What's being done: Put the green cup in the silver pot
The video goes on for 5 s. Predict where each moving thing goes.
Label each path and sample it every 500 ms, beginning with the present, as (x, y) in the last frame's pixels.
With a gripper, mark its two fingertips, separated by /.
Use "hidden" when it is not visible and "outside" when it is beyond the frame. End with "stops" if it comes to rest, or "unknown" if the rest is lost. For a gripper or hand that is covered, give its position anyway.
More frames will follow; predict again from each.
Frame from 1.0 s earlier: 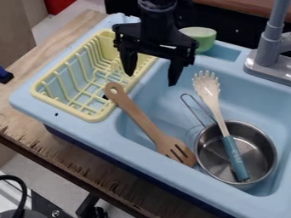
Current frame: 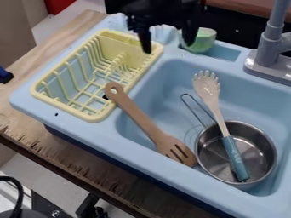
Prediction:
green cup: (197, 39) (197, 39) (197, 39) (197, 39) (198, 40) (201, 40) (206, 39) (210, 38) (211, 20) (177, 30) (165, 52)
black robot gripper: (148, 53)/(189, 46) (153, 35)/(190, 28) (173, 32)/(191, 19) (182, 35)/(193, 21) (182, 45)/(194, 31) (183, 54)/(195, 38) (187, 54)/(200, 38) (191, 53)/(205, 37) (189, 37)/(207, 20) (156, 45)/(178, 28) (143, 67)/(169, 49)

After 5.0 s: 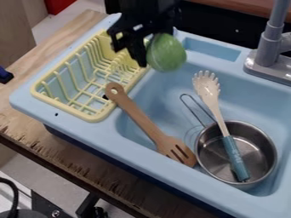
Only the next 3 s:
green cup: (165, 52) (218, 84) (253, 109) (263, 134) (257, 144) (249, 150) (249, 150)
black robot gripper: (143, 67)/(169, 49) (192, 96)/(220, 79) (226, 118)/(253, 102) (234, 141)/(262, 125) (231, 147)/(267, 132) (225, 146)/(270, 133) (219, 133)/(266, 125)

